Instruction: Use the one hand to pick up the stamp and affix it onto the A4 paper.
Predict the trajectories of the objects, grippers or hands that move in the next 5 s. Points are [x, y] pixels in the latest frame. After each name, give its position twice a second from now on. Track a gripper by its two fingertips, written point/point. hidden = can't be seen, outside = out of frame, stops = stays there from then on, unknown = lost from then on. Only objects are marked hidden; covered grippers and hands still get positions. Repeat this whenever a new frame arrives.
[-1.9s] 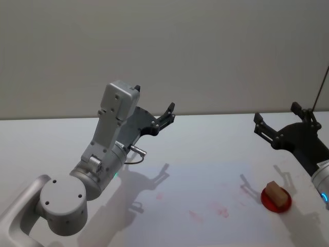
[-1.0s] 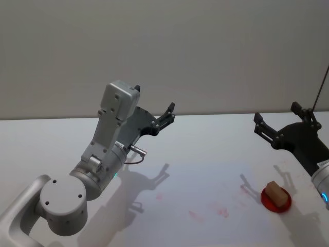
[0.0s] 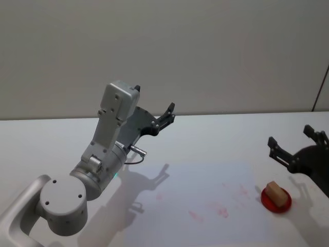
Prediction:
robot's right gripper: [271, 143]/[305, 132] [275, 165]/[308, 151] [276, 181]/[307, 166] [278, 191]/[307, 176] [272, 198]/[301, 182] [269, 198]/[298, 182] [263, 200]/[291, 184] [261, 202]/[290, 186] [261, 203]/[289, 186] [260, 203]/[287, 188] [266, 199]/[280, 191]

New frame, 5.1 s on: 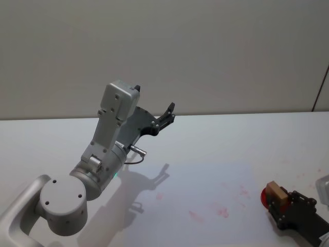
wooden block stamp: [277, 194] [275, 193] [270, 180] [257, 174] [240, 179] [236, 182] [232, 185] [233, 182] [242, 171] [252, 159] [270, 164]
robot's right gripper: [267, 198]/[279, 192] [269, 197]/[275, 193] [264, 184]/[271, 181] [251, 178]/[258, 174] [235, 183]/[241, 178] [225, 186]/[231, 182] [225, 191]/[231, 186] [225, 191]/[231, 187] [224, 169]/[231, 166] [239, 154]/[246, 150] [266, 170]/[273, 166]

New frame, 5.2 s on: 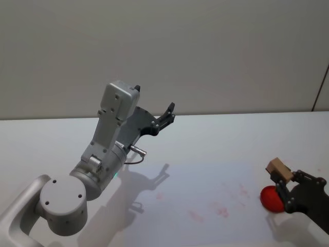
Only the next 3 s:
wooden block stamp: [279, 170] [287, 183] [286, 189] [284, 192] [281, 194] [278, 196] [278, 196]
robot's right gripper: [273, 175]/[280, 171] [281, 188]/[288, 183] [280, 194]/[286, 190] [278, 196]/[284, 193] [274, 197]/[281, 193] [267, 198]/[281, 190] [263, 187]/[291, 173]

